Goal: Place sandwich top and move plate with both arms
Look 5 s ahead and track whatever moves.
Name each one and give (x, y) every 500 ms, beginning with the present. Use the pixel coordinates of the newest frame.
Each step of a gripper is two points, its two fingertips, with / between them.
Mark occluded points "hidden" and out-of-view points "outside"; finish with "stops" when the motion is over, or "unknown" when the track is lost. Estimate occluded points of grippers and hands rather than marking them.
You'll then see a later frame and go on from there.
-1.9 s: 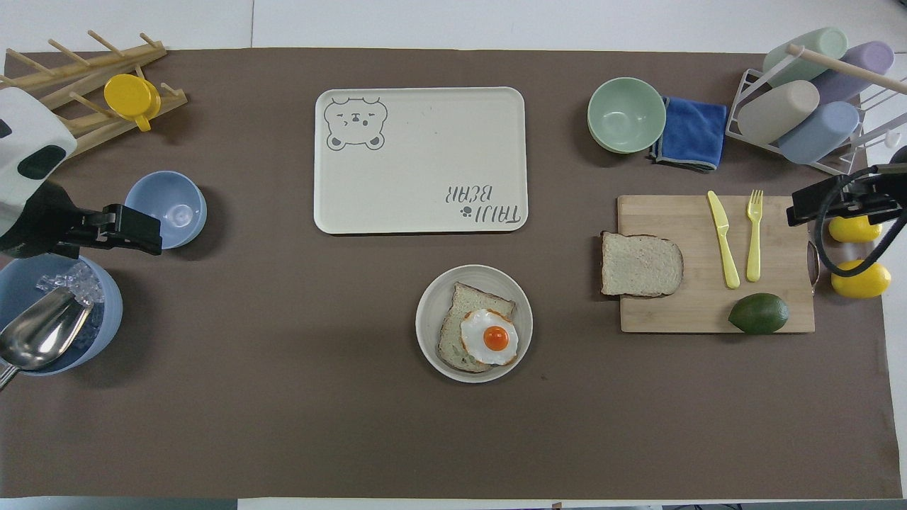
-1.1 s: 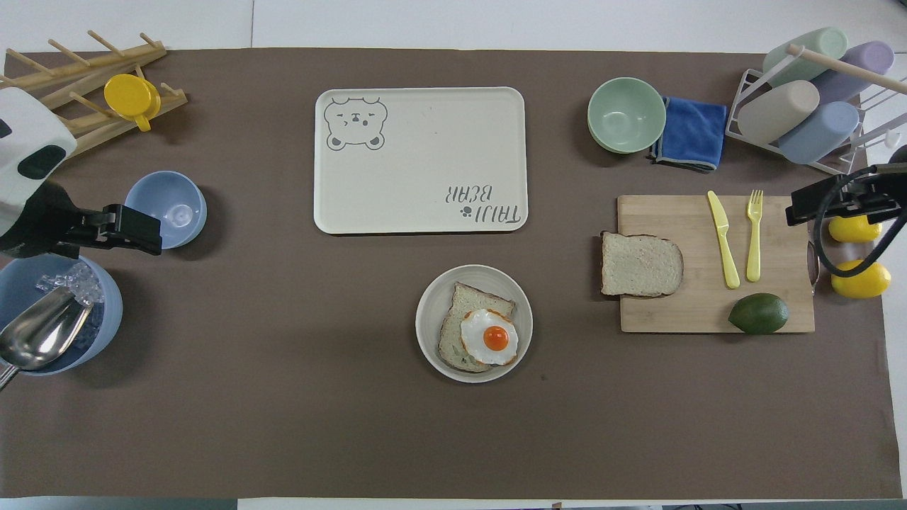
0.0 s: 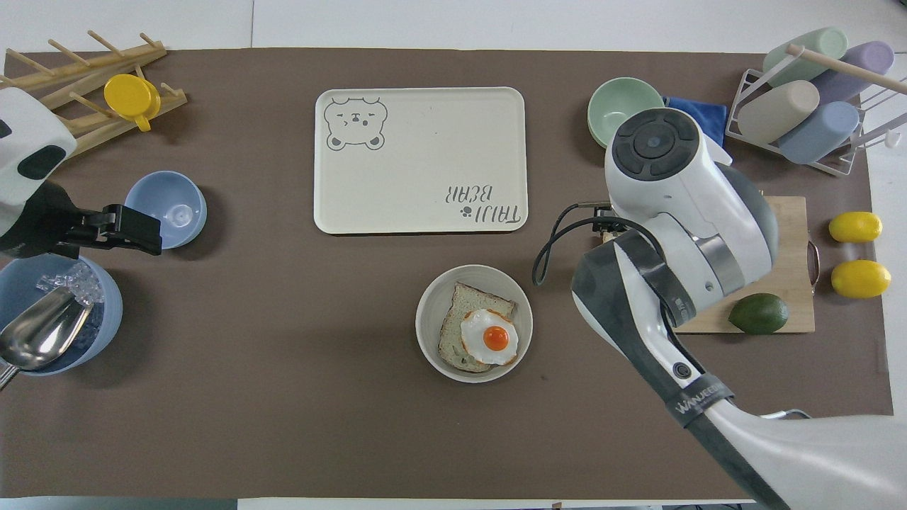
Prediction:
plain bread slice: hidden (641, 265) (641, 265) (641, 265) (641, 265) (641, 265) hidden (533, 299) (495, 309) (482, 313) hidden
robot's right gripper: (655, 235)/(598, 233) (633, 258)/(580, 256) (641, 268)/(590, 267) (640, 274)/(593, 274) (629, 274)/(615, 274) (608, 286)/(602, 286) (575, 308)/(569, 308) (530, 314)/(523, 315) (515, 324)/(509, 324) (506, 327)/(500, 328) (494, 329)/(488, 329)

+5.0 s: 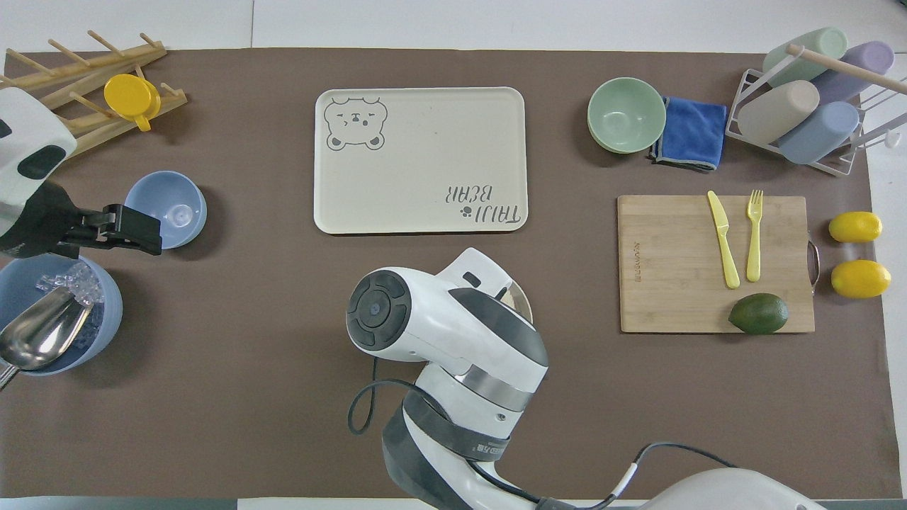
robot's left gripper: (151, 244)/(73, 249) (151, 244)/(73, 249) (151, 244)/(73, 249) (151, 244)/(73, 249) (152, 245)/(73, 250) (164, 250)/(85, 254) (285, 260)/(219, 268) (385, 293)/(331, 294) (415, 307)/(366, 308) (421, 312)/(376, 313) (425, 320)/(394, 319)
robot's right gripper: (494, 329)/(489, 329) (483, 329)/(458, 331) (501, 314)/(444, 313) (544, 284)/(481, 277) (635, 237)/(568, 230) (720, 216)/(652, 209) (816, 215)/(745, 201) (841, 222)/(767, 211) (861, 226)/(788, 212) (873, 228)/(798, 216) (900, 231)/(823, 220)

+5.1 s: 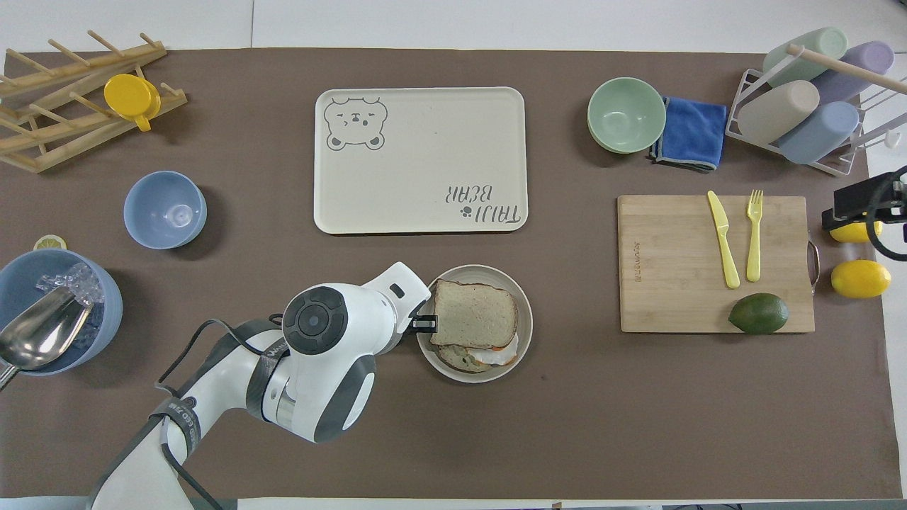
plain bread slice: (473, 315) (474, 315) (474, 315) (471, 301) (445, 237) (423, 171) (416, 141) stops
round white plate: (473, 323) (474, 323) (474, 324) (470, 311) (445, 250) (424, 183) (418, 152) stops
bread slice with fried egg: (478, 329) (478, 329) (478, 331) (473, 319) (450, 259) (430, 192) (423, 160) stops
robot's left gripper: (424, 321)/(398, 320) (422, 325)/(416, 325) (422, 323)/(420, 323) (407, 296)/(405, 296) (374, 237)/(372, 237) (358, 182)/(356, 183) (363, 156)/(362, 157) (370, 164)/(368, 165) (376, 151)/(343, 167) (301, 116)/(253, 136) (206, 129)/(144, 145)
robot's right gripper: outside/(833, 221) (898, 229)/(821, 223) (872, 225)/(791, 230) (873, 232)/(792, 236) stops

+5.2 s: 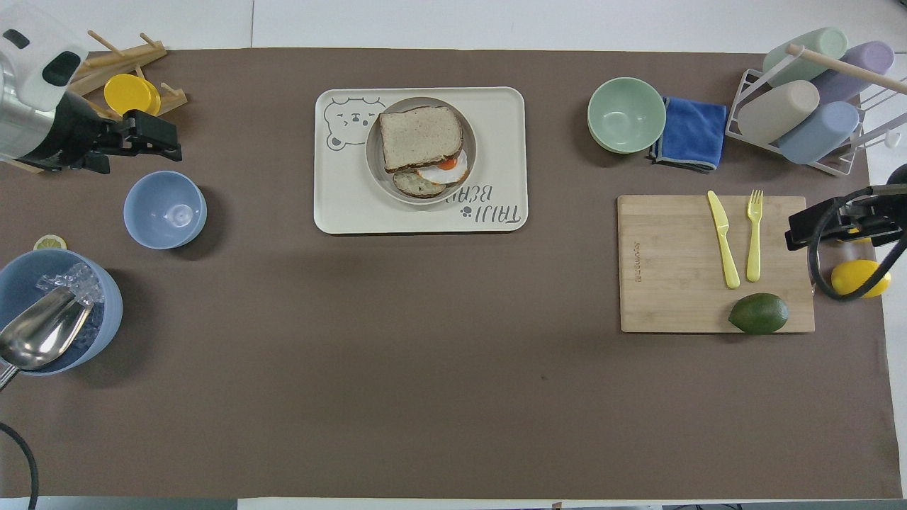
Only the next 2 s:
robot's left gripper: (173, 148)/(105, 161) (136, 225)/(63, 233) (132, 224)/(53, 228) (143, 230)/(63, 232) (149, 228)/(72, 232)

